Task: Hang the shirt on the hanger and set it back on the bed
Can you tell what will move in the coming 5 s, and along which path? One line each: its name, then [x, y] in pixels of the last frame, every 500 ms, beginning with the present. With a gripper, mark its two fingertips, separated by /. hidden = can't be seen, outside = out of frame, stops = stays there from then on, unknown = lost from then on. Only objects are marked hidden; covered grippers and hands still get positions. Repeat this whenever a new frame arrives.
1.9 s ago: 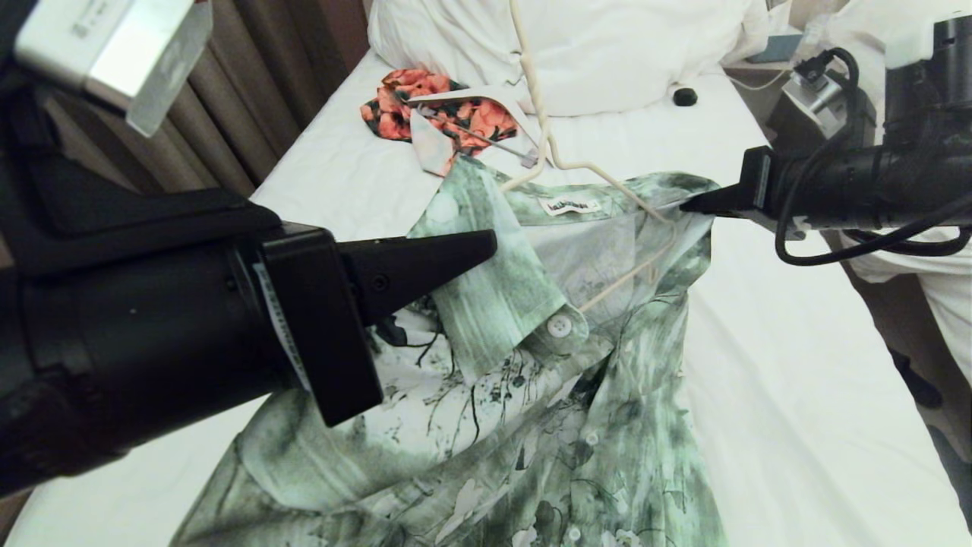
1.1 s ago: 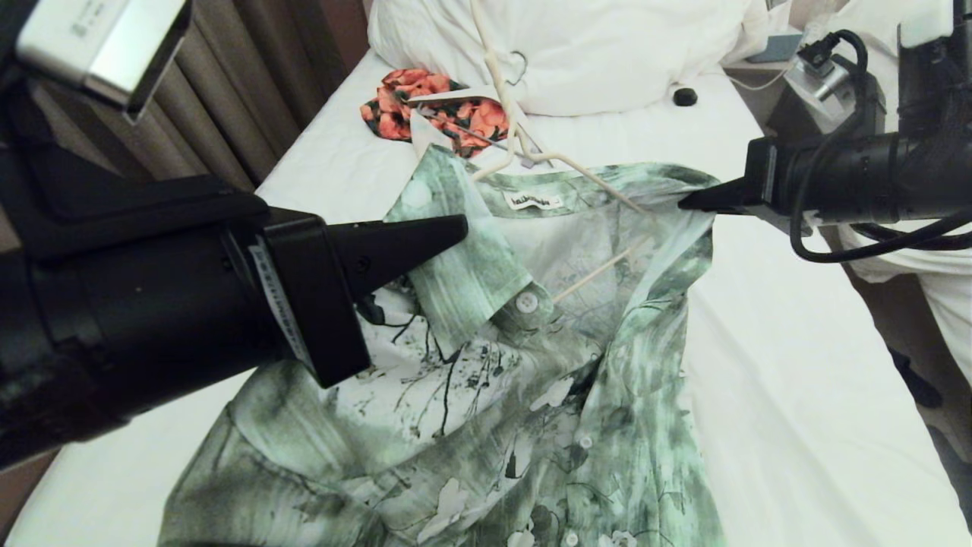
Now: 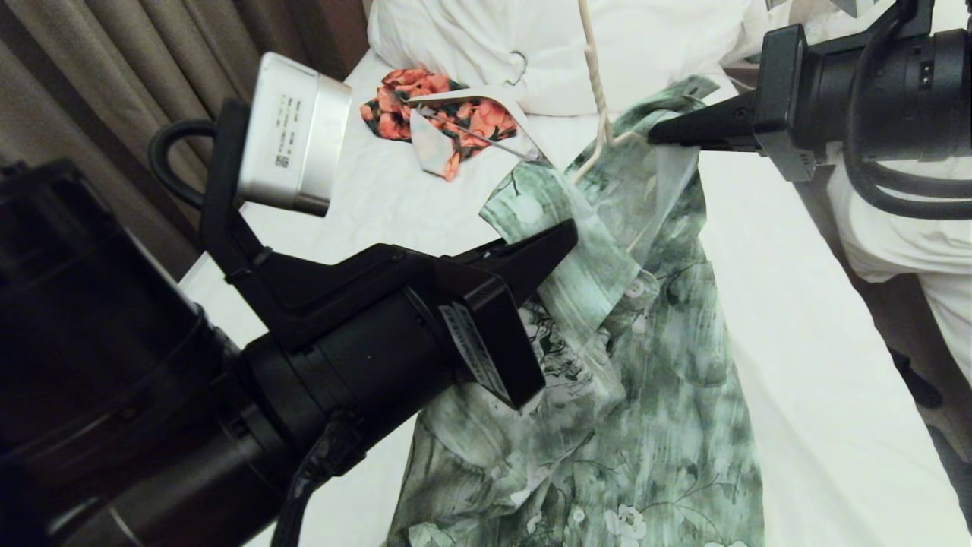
green floral shirt: [592, 362] [590, 350] [564, 312] [555, 288] [551, 292] [571, 307] [598, 323] [625, 338] [647, 349] [654, 349] [662, 348]
thin cream wire hanger: [585, 213] [596, 200] [562, 127] [538, 83] [547, 91] [583, 143] [613, 175] [643, 207] [666, 232] stops
robot's left gripper: [563, 232]/[570, 233] [578, 217]/[585, 218] [551, 136]/[559, 134] [525, 91]/[533, 88] [529, 99]/[537, 96] [583, 167]/[591, 166] [645, 245]/[653, 246] [655, 255]/[664, 256] [658, 252]/[667, 253] [670, 286]/[680, 289] [647, 294]/[667, 302]
robot's right gripper: [645, 127]/[646, 128] [619, 162]/[621, 162] [605, 151]/[627, 164] [634, 129]/[687, 169] outside outside outside/[730, 13] outside/[699, 47] [598, 33]/[651, 61] [610, 53]/[620, 55] [638, 36]/[648, 40]

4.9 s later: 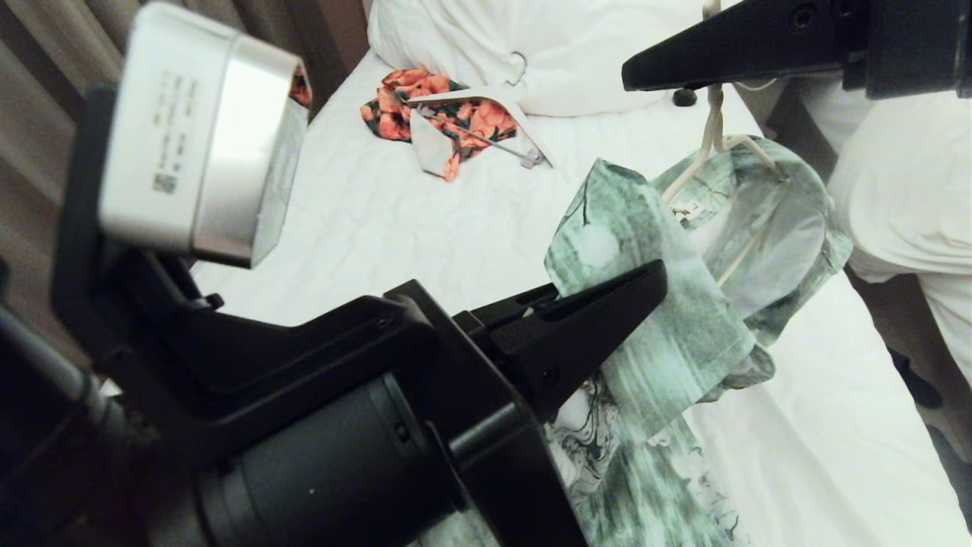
green floral shirt: [661, 349] [673, 339] [651, 339] [620, 340] [589, 342] [587, 333] [590, 323] [592, 312] [599, 294] [607, 275] [635, 243]
thin cream wire hanger: [668, 236] [704, 210] [695, 204] [675, 202] [656, 201] [654, 184] [655, 165] [656, 146] [662, 128] [668, 111] [696, 85]
robot's left gripper: [653, 290]/[663, 293] [585, 259]/[711, 306] [532, 236]/[684, 309] [417, 141]/[499, 150] [336, 59]/[338, 58] [352, 93]/[353, 93] [369, 119]/[370, 119] [372, 121]/[373, 121] [373, 123]/[374, 123] [374, 123]/[375, 123] [380, 130]/[381, 130]
robot's right gripper: [634, 42]/[644, 46] [660, 20]/[669, 24] outside [716, 39]/[722, 39] [716, 60]/[721, 60] [713, 47]/[718, 47] [718, 45]/[723, 44] [728, 8]/[733, 8] outside outside outside

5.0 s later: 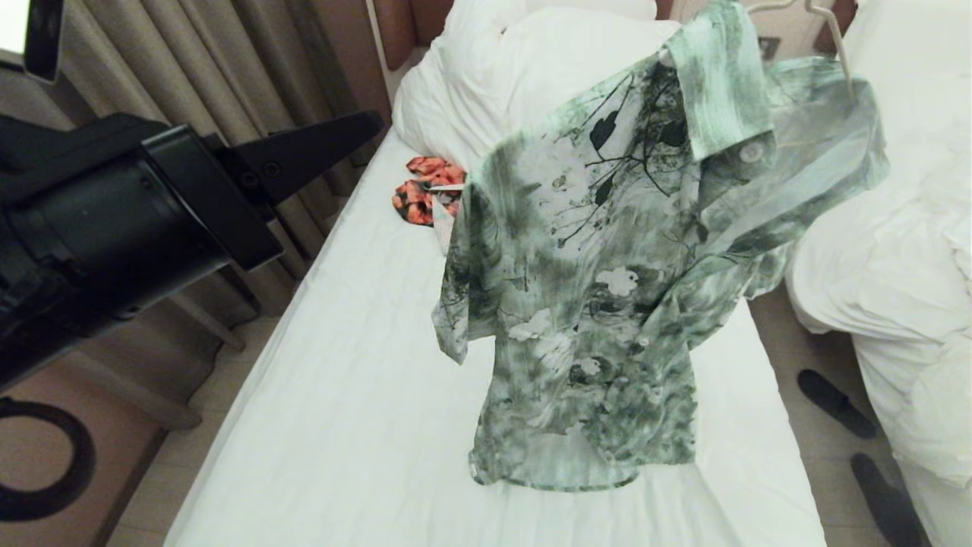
green floral shirt: [635, 243] [666, 189] [664, 199] [658, 214] stops
thin cream wire hanger: [696, 85] [730, 22] [723, 40] [712, 62] [708, 73] [709, 73] [717, 66] [730, 60] [736, 58] [736, 58] [744, 58]
robot's left gripper: [380, 130]/[381, 130] [383, 132]/[385, 132] [426, 171]/[447, 173] [456, 215]/[519, 233] [471, 222]/[550, 245] [492, 232]/[533, 243] [500, 238]/[502, 239] [485, 246]/[486, 246] [488, 262]/[489, 263] [470, 236]/[488, 243] [423, 214]/[472, 230]

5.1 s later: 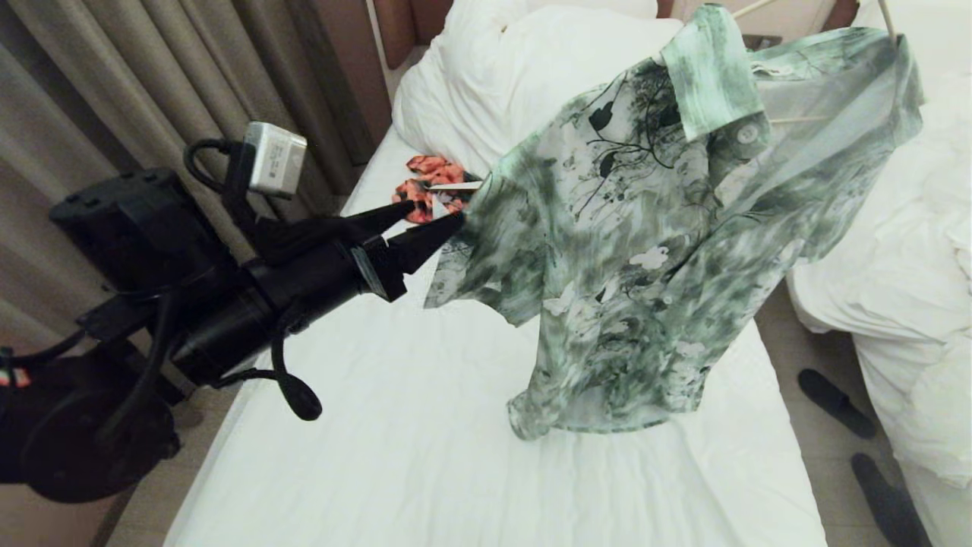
green floral shirt: [662, 217] [668, 228] [674, 224] [673, 220] [673, 221] [674, 221] [674, 222] [660, 230] [637, 244] [620, 253] [605, 269]
thin cream wire hanger: [746, 59] [743, 78] [740, 77] [736, 73] [735, 74] [736, 73] [732, 76] [717, 87] [687, 107] [659, 126] [631, 150]
robot's left gripper: [412, 208]/[461, 222] [343, 151]/[346, 151] [307, 125]/[308, 125] [295, 120]/[296, 120] [289, 114]/[290, 114] [291, 115]/[292, 115] [294, 117]/[295, 117] [375, 141]/[376, 141] [516, 218]/[517, 218] [580, 288]/[602, 292] [547, 270]/[621, 276]
robot's right gripper: outside outside outside outside outside outside outside outside outside [678, 15]/[683, 14] [632, 51]/[637, 50]

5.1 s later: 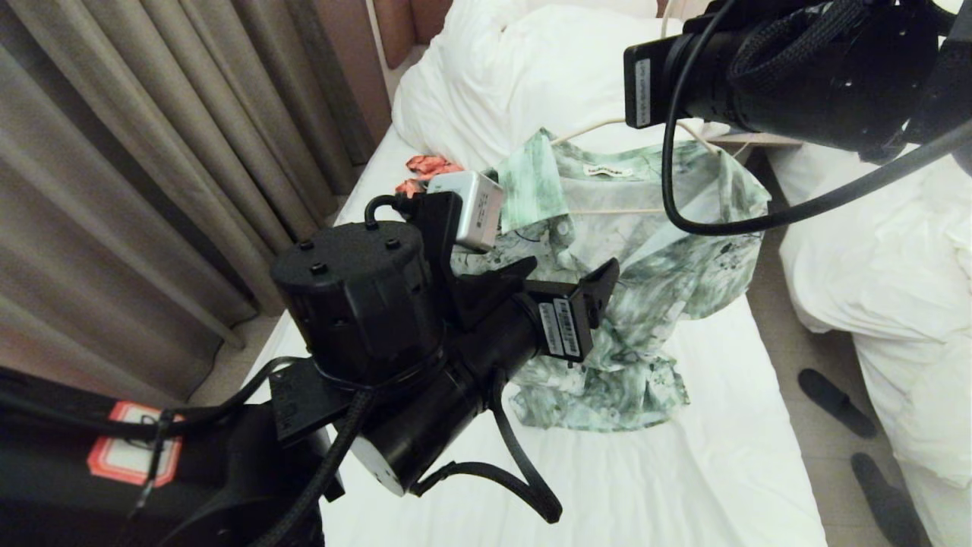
green floral shirt: [601, 273] [587, 278] [581, 274] [575, 270] [575, 267] [592, 267] [608, 266] [609, 267] [598, 268] [593, 275] [612, 310]
thin cream wire hanger: [626, 156] [603, 164] [610, 165] [619, 166] [629, 166] [640, 160] [652, 154] [656, 152] [656, 152] [652, 154] [637, 161]
robot's left gripper: [535, 263]/[614, 269] [498, 230]/[588, 238] [488, 217]/[573, 222] [503, 205]/[506, 205] [434, 151]/[436, 151] [412, 143]/[414, 143] [473, 208]/[475, 208] [466, 226]/[468, 226] [383, 163]/[385, 163] [462, 213]/[464, 213] [496, 256]/[507, 258]
robot's right gripper: [626, 58]/[632, 57] [603, 69]/[609, 68] [589, 81]/[594, 80] [600, 80]/[605, 79] [662, 83]/[667, 82] [701, 65]/[706, 64] [697, 50]/[702, 49] [681, 74]/[686, 73] [700, 78]/[705, 77] [690, 78]/[695, 78] [670, 83]/[675, 83]

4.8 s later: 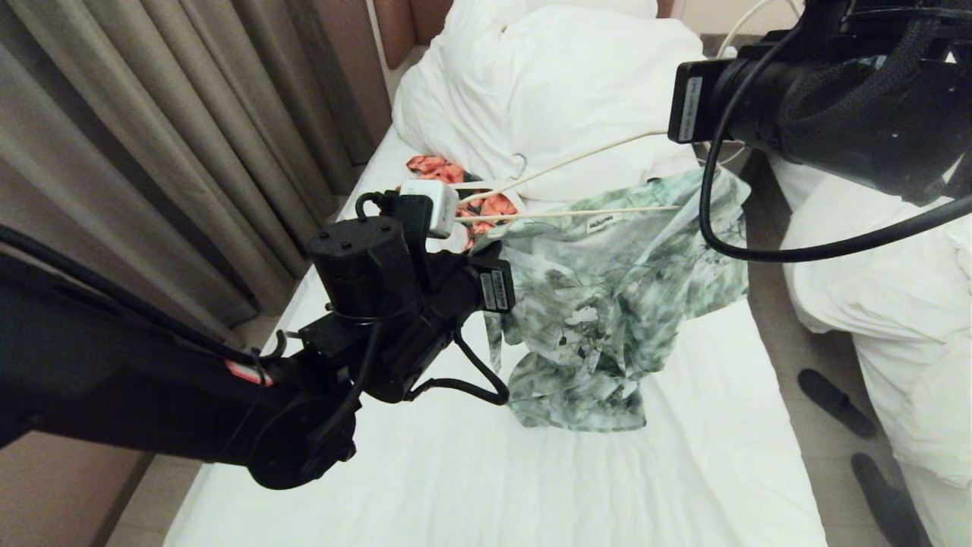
green floral shirt: [604, 292] [624, 337] [623, 359] stops
thin cream wire hanger: [638, 161] [635, 161] [622, 177] [647, 253] [679, 338] [668, 358] [651, 369] [635, 378] stops
robot's left gripper: [494, 245]/[496, 245] [481, 255]/[521, 262] [481, 265]/[546, 277] [472, 249]/[503, 254] [408, 197]/[409, 197] [393, 180]/[394, 180] [388, 173]/[389, 173] [377, 172]/[378, 172] [321, 216]/[323, 216] [199, 285]/[201, 285] outside
robot's right gripper: [673, 79]/[678, 79] [678, 82]/[682, 82] [663, 103]/[667, 102] [675, 127]/[679, 127] [697, 264]/[700, 263] [677, 332]/[680, 331] [646, 329]/[669, 324] [646, 335]/[679, 328] [723, 325]/[725, 324] [911, 341]/[913, 341] outside

